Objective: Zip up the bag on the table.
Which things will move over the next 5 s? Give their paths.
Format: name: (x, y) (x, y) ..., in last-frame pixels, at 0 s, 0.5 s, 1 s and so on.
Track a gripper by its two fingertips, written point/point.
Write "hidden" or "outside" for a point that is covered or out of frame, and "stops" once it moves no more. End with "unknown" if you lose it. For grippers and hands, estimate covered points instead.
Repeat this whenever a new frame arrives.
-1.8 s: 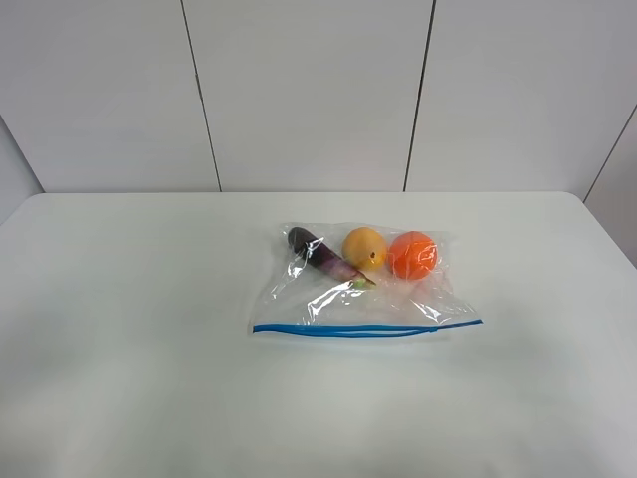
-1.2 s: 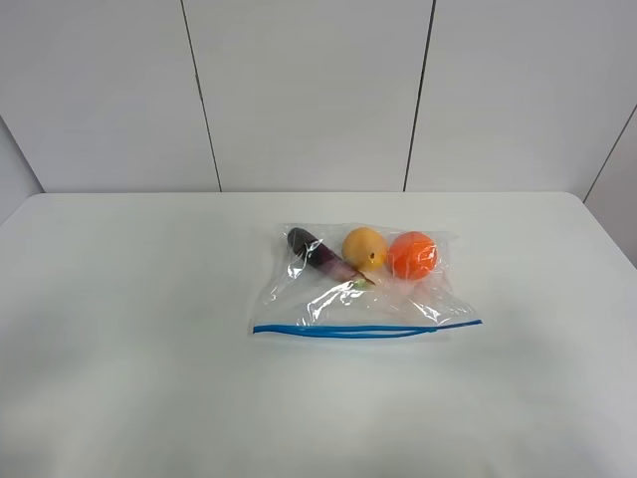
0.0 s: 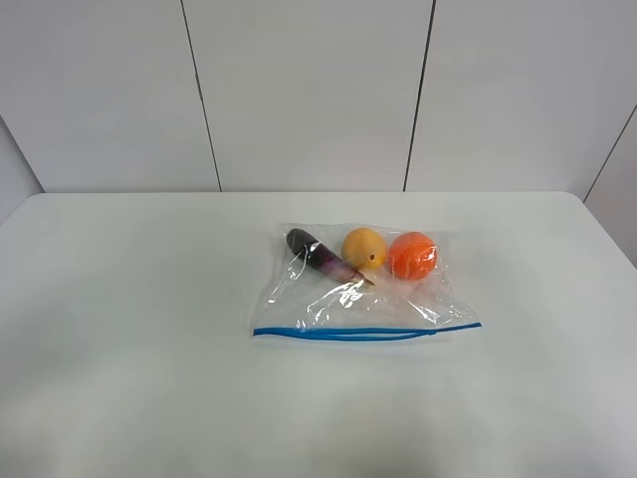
right gripper: outside (550, 250)/(598, 263) (496, 275)/(566, 297) (474, 291)/(524, 325) (464, 304)/(501, 339) (451, 315)/(478, 344) (441, 319)/(462, 341) (442, 323)/(460, 340) (447, 326)/(464, 341) (456, 326)/(470, 339) (462, 328)/(469, 336)

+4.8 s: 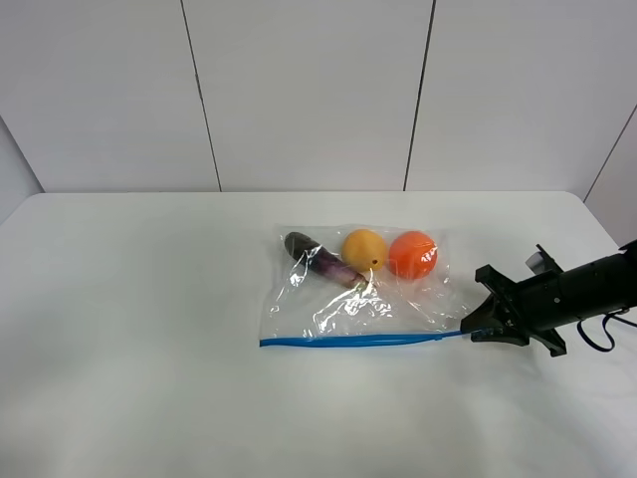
clear zip bag with blue zipper holding produce: (364, 287) (364, 288) (359, 275) (353, 262) (350, 256) stops
left gripper: outside outside outside outside outside outside outside outside (25, 247)/(10, 214) (115, 291)/(75, 251) (201, 293)/(166, 255)
right gripper: (461, 328)/(471, 338) (462, 328)/(465, 334) (449, 306)/(450, 312) (435, 284)/(436, 291) (430, 270)/(430, 277) (434, 264)/(434, 272) stops

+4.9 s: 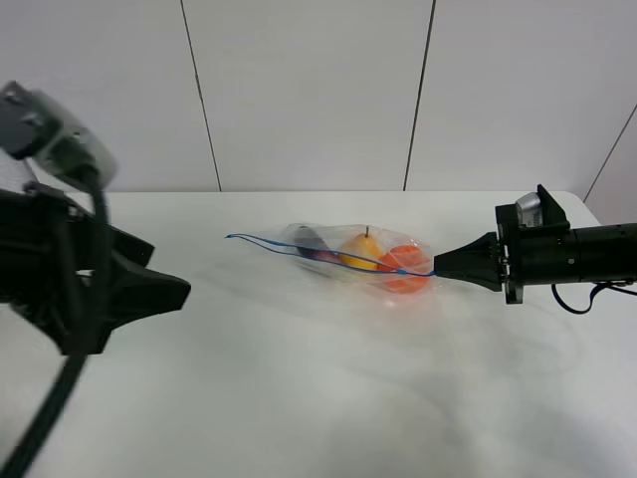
left gripper: (187, 296)/(151, 256) (273, 278)/(244, 247) (359, 261)/(336, 239) (399, 269)/(381, 246) (422, 278)/(409, 254) (434, 289)/(423, 263) (431, 303)/(427, 277) (403, 315)/(412, 292) (407, 307)/(414, 286) (409, 302)/(415, 282) (408, 304)/(413, 290)

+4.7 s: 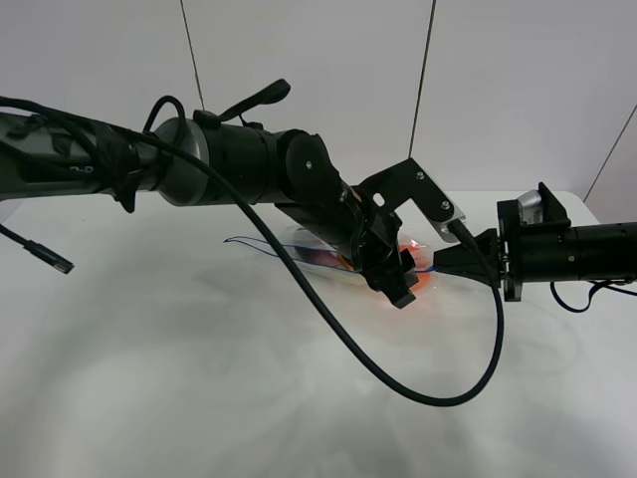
left gripper: (409, 302)/(415, 282) (408, 305)/(412, 294) (405, 309)/(407, 304) (392, 310)/(394, 306) (355, 299)/(357, 294) (303, 276)/(305, 272) (265, 259)/(267, 255) (246, 249)/(248, 245) (243, 244)/(245, 240) (240, 238)/(243, 233) (226, 231)/(235, 222)
right gripper: (433, 260)/(434, 268) (433, 259)/(434, 267) (433, 258)/(434, 266) (432, 259)/(433, 267) (432, 260)/(433, 268) (432, 260)/(433, 268) (432, 261)/(433, 269) (432, 263)/(433, 271) (430, 262)/(431, 270) (431, 264)/(433, 272) (436, 272)/(438, 281)

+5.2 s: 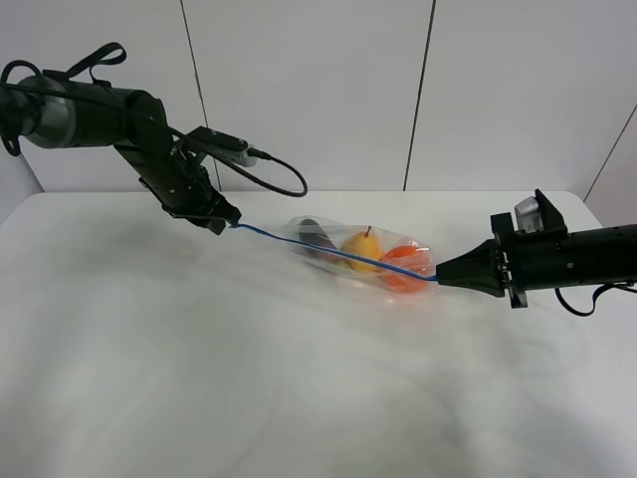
left gripper: (219, 233)/(237, 220) (183, 242)/(205, 238) (139, 250)/(164, 251) (101, 252)/(126, 253) (87, 225)/(112, 227) (24, 160)/(58, 162) outside outside outside outside outside

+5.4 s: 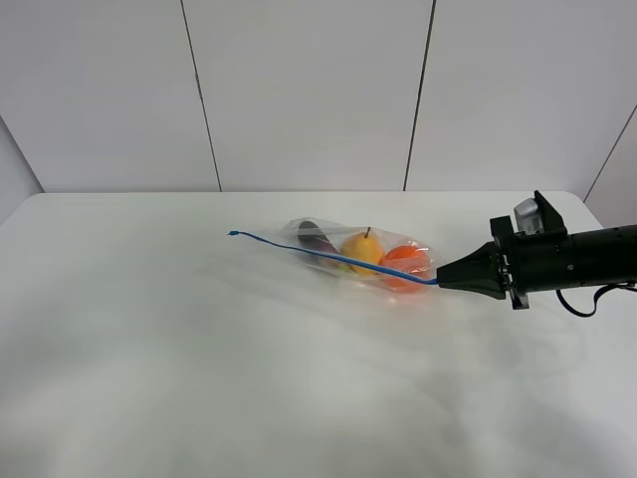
right gripper: (437, 275)/(438, 284) (437, 275)/(438, 284) (437, 275)/(438, 284) (433, 268)/(443, 289) (429, 258)/(450, 294) (445, 250)/(477, 277) (491, 258)/(542, 271) (537, 266)/(605, 274) (561, 263)/(629, 270) (578, 251)/(635, 259) (601, 179)/(635, 189)

